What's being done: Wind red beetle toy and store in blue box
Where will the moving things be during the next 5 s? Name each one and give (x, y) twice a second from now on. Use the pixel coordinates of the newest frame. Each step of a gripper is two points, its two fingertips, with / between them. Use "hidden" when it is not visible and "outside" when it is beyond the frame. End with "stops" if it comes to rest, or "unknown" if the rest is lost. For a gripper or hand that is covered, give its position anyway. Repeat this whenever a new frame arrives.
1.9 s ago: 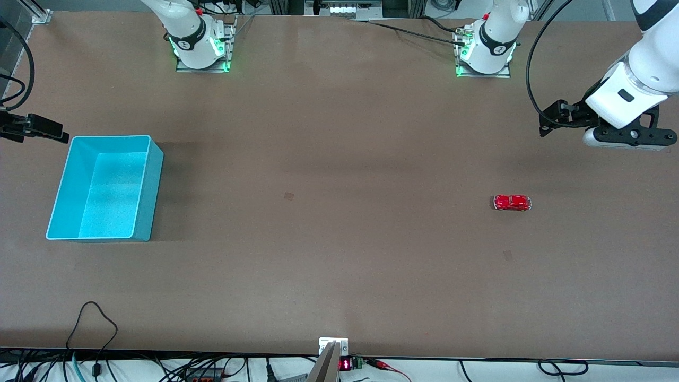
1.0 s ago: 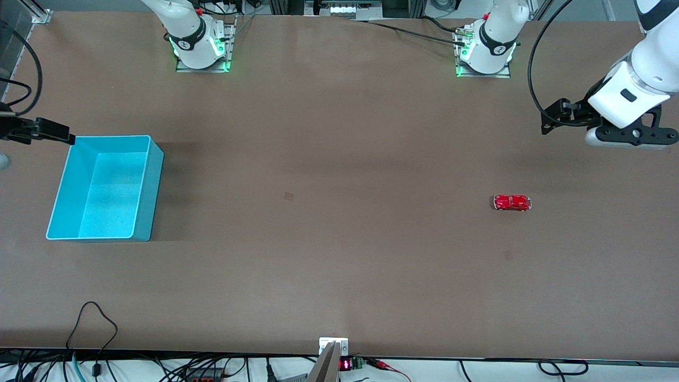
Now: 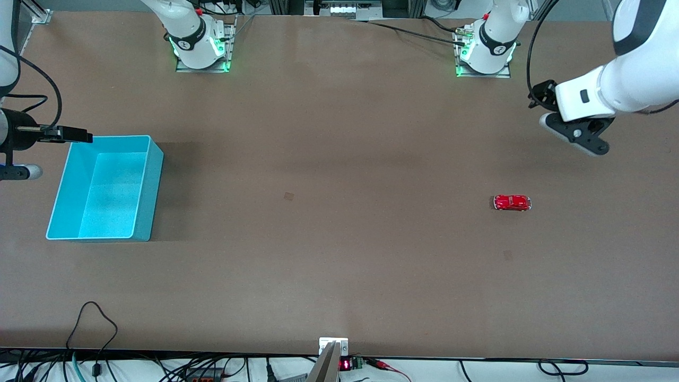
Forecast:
red beetle toy car: (511, 203) (511, 203) (511, 203) (511, 203) (512, 203) (517, 204) (527, 204) (540, 204) (553, 204) (503, 205) (426, 207)
robot's left gripper: (533, 105)/(567, 124) (526, 146)/(549, 173) (531, 178)/(542, 206) (517, 188)/(523, 215) (514, 195)/(516, 208) (515, 197)/(517, 207) (544, 196)/(547, 206) (552, 196)/(555, 206) (555, 196)/(558, 206) (562, 193)/(570, 219) (578, 165)/(594, 195)

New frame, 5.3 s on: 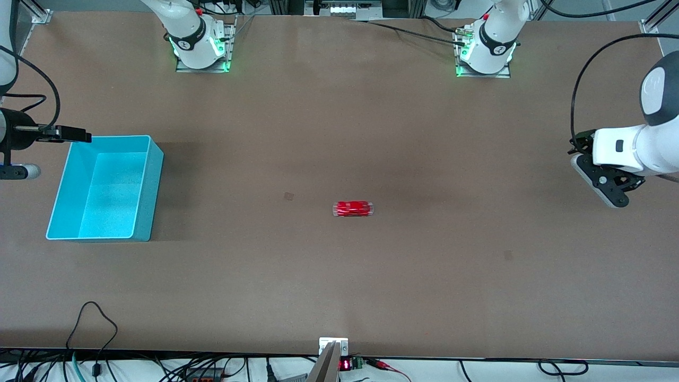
red beetle toy car: (353, 209) (272, 210) (225, 210) (205, 210) (202, 210) stops
robot's left gripper: (573, 151)/(598, 179) (579, 139)/(615, 163) (577, 136)/(619, 149) (574, 136)/(614, 142) (562, 127)/(605, 131) (564, 127)/(608, 131) (561, 128)/(604, 132) stops
robot's right gripper: (53, 138)/(89, 138) (52, 138)/(89, 138) (53, 138)/(89, 138) (60, 145)/(95, 138) (102, 179)/(124, 152) (152, 205)/(163, 175) (179, 219)/(186, 191) (196, 220)/(202, 193) (201, 221)/(205, 194) (202, 220)/(206, 197) (203, 216)/(205, 204)

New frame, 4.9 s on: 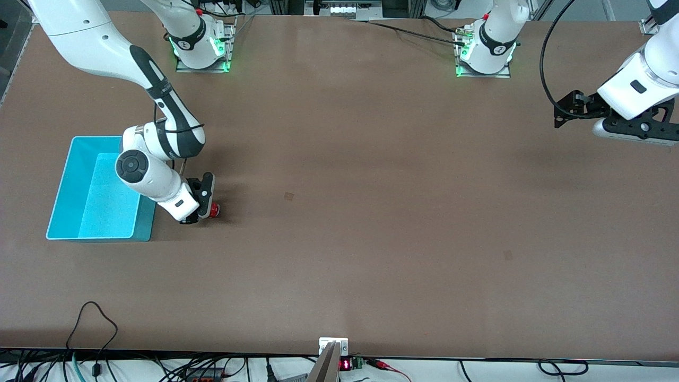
red beetle toy car: (202, 210) (188, 210) (121, 190) (110, 181) (118, 174) (125, 167) stops
robot's left gripper: (558, 124)/(601, 129) (557, 125)/(600, 131) (556, 130)/(599, 135) (555, 129)/(598, 135) (555, 129)/(598, 135) (555, 133)/(598, 139) (555, 136)/(598, 142) (554, 137)/(597, 143) (554, 137)/(597, 143) (552, 139)/(594, 145) (554, 150)/(597, 156)
robot's right gripper: (203, 216)/(205, 203) (184, 215)/(191, 202) (109, 195)/(123, 187) (82, 175)/(97, 173) (101, 175)/(114, 175) (119, 170)/(131, 171) (120, 169)/(133, 170) (108, 171)/(135, 172) (62, 175)/(95, 175) (30, 137)/(70, 136) (13, 112)/(58, 112)

